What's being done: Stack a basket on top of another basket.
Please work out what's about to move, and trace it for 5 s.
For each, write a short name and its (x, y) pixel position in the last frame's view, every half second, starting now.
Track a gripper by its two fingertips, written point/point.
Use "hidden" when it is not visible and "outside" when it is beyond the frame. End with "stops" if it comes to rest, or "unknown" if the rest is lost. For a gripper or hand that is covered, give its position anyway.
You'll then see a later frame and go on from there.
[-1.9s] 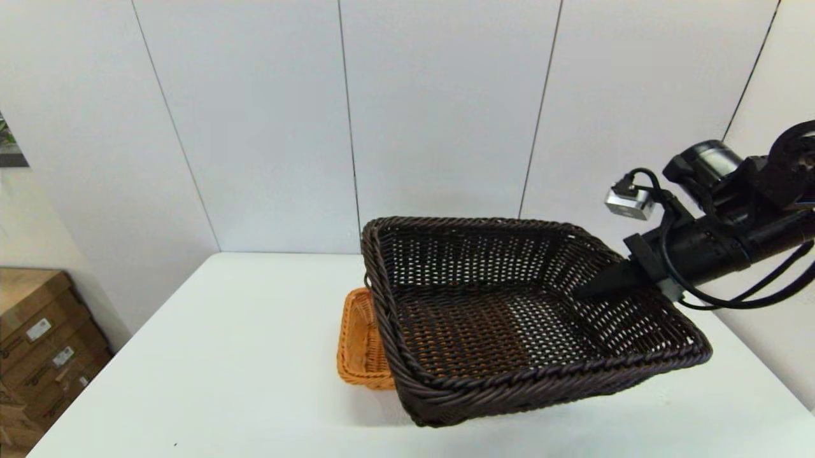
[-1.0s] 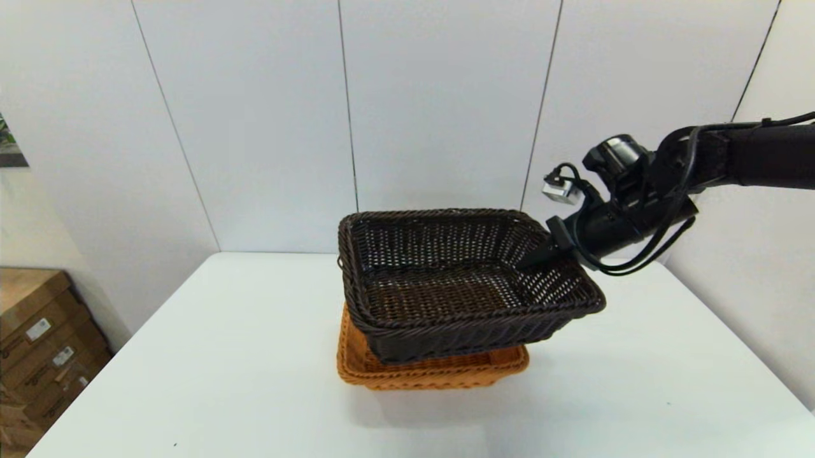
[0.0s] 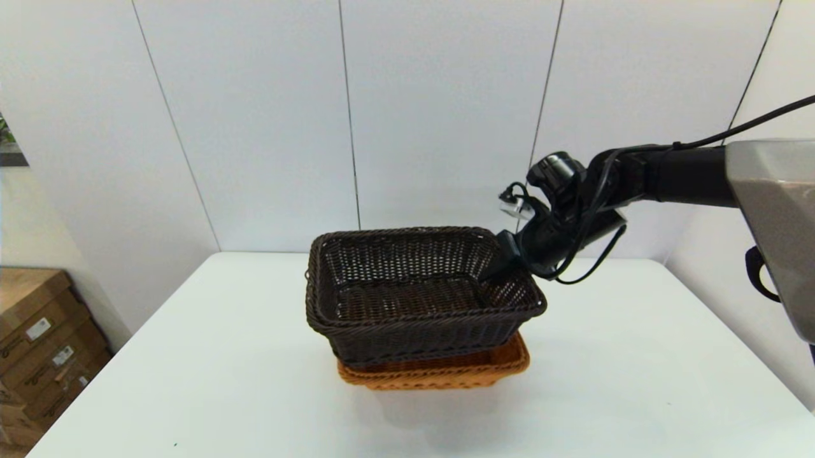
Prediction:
dark brown wicker basket: (422, 296) (425, 294) (429, 292) (432, 295) (432, 300) (434, 301) (436, 303) (434, 310) stops
robot's right gripper: (482, 279)/(490, 282) (485, 276)/(493, 279) (487, 277)/(496, 280) (488, 282)/(496, 285) (488, 288)/(496, 291) (489, 290)/(498, 294) (493, 289)/(501, 293) (485, 285)/(511, 296) (481, 283)/(515, 297) stops

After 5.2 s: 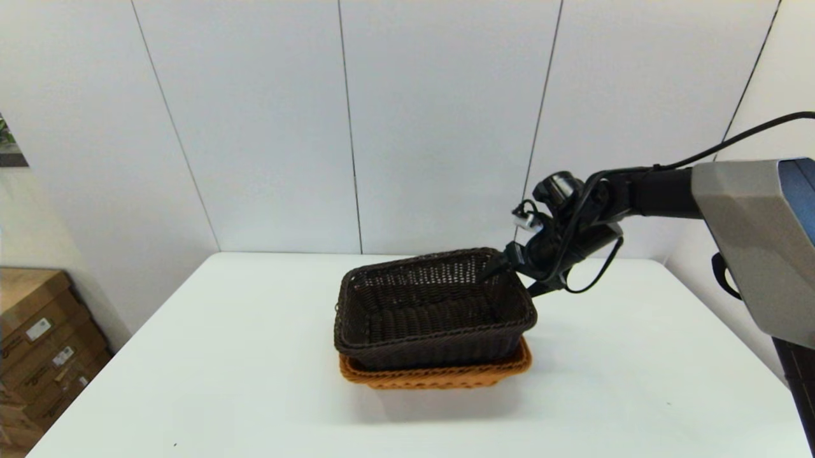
robot's right gripper: (481, 280)/(519, 296) (493, 285)/(507, 291) (498, 287)/(503, 289) (498, 287)/(503, 289) (498, 289)/(503, 292) (498, 293)/(503, 296) (500, 291)/(505, 293) (497, 287)/(511, 294) (497, 276)/(525, 290) (521, 245)/(555, 262) (585, 220)/(627, 239)

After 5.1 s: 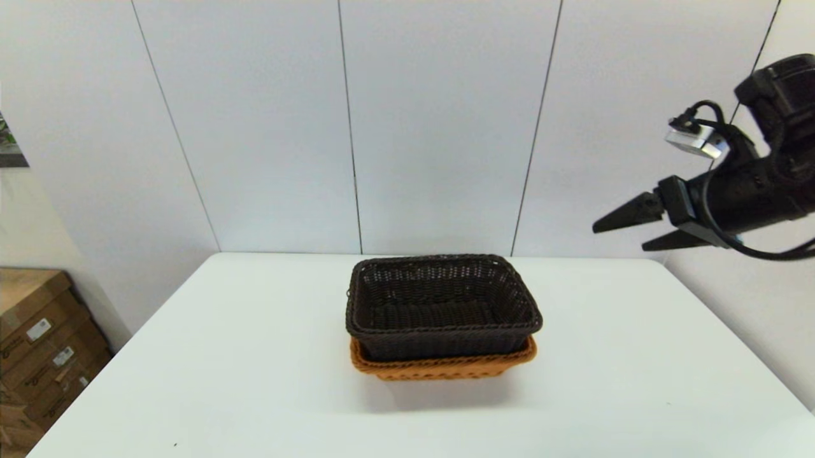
robot's right gripper: (599, 229)/(643, 247) (715, 369)/(768, 362) outside outside outside outside outside stops

